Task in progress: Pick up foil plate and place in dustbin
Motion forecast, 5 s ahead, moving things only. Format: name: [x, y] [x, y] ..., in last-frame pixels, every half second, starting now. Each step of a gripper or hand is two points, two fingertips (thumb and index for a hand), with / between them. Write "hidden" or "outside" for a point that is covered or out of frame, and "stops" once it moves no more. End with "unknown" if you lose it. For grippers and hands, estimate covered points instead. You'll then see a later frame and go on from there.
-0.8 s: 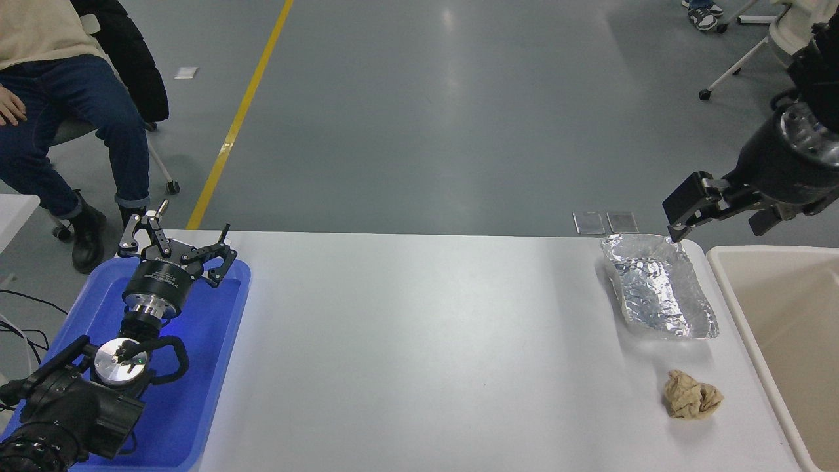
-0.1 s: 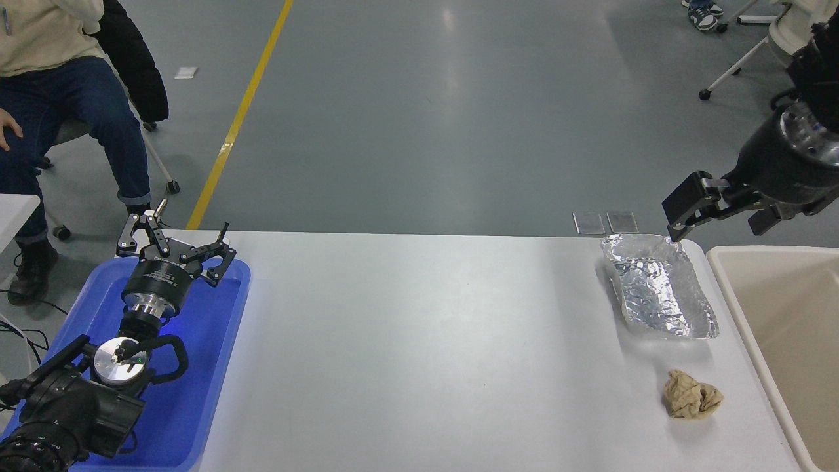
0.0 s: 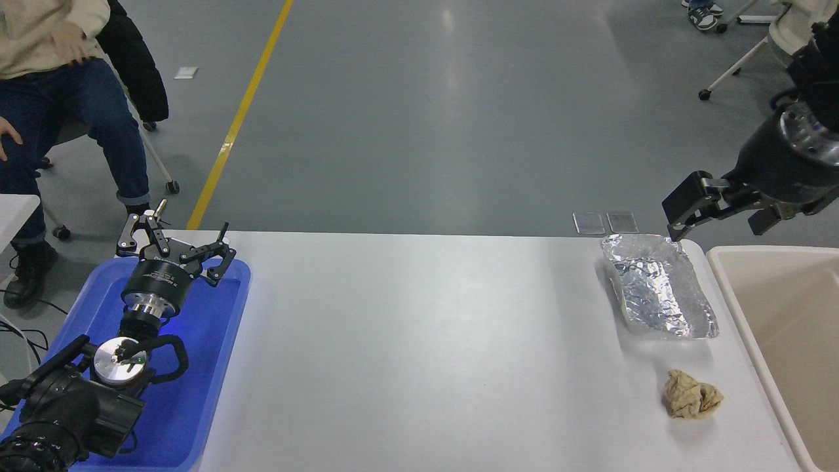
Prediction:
silver foil plate: [658, 286] [658, 286] [658, 286] [658, 286] [658, 286] [658, 286] [658, 286] [662, 282] [696, 271] [691, 264] [680, 264]
human hand on the left: [21, 142]/[5, 159] outside outside outside [66, 208]/[56, 219] [87, 198]/[77, 213] [140, 174]/[134, 188] [168, 159]/[165, 172] [171, 151]/[168, 168] [176, 154]/[173, 172] [181, 155]/[177, 174]
human hand on the right: [46, 39]/[67, 62] [57, 112]/[64, 138] [65, 161]/[62, 190] [87, 170]/[87, 198] [140, 169]/[150, 193] [161, 168]/[168, 192] [163, 167]/[165, 194] [162, 165]/[162, 193] [162, 163]/[162, 191] [168, 163]/[168, 190] [174, 163]/[173, 188]
robot's right gripper: [677, 231]/[754, 226] [678, 233]/[754, 228] [677, 234]/[753, 236] [696, 248]/[770, 254] [683, 261]/[745, 267] [686, 273]/[742, 278] [694, 302]/[742, 302] [697, 308]/[720, 309] [702, 326]/[702, 326] [708, 322]/[708, 322] [707, 313]/[707, 313]

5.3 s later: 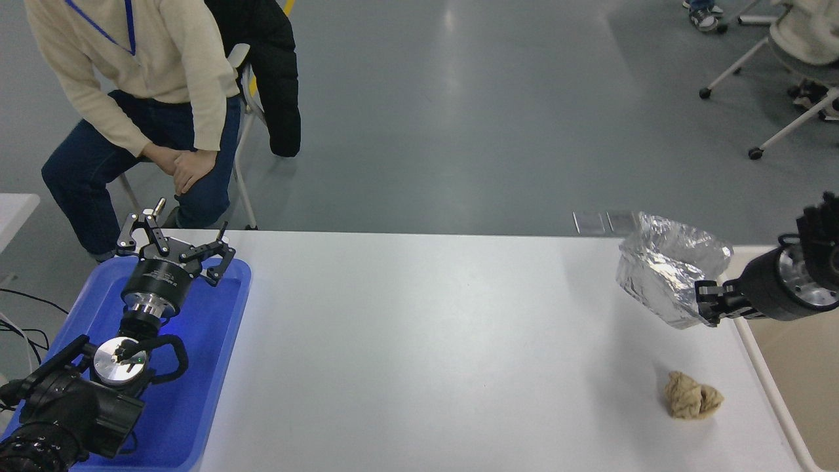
silver foil plate: [671, 269] [682, 239] [742, 176] [788, 167] hidden hidden [832, 340] hidden hidden hidden hidden
robot's right gripper: [706, 311]/[706, 311] [728, 283]/[728, 283] [779, 196]/[779, 196] outside outside outside outside outside outside [813, 304]/outside [749, 297]/[812, 312]

